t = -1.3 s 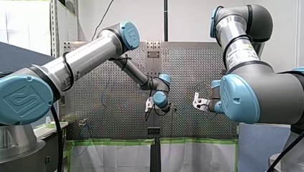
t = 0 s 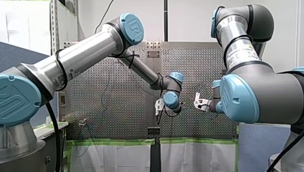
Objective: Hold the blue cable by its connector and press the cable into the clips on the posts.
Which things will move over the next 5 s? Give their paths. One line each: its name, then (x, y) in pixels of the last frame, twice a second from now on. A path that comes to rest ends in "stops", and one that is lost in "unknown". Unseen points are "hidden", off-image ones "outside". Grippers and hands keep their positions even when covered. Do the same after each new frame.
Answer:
robot's left gripper: (179, 108) (177, 109) (175, 110) (174, 111) (173, 111) (172, 112) (172, 108) (171, 98) (166, 88) (162, 79) (157, 70)

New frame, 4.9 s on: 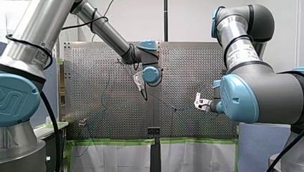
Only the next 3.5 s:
robot's left gripper: (158, 71) (153, 65) (147, 72) (146, 77) stops

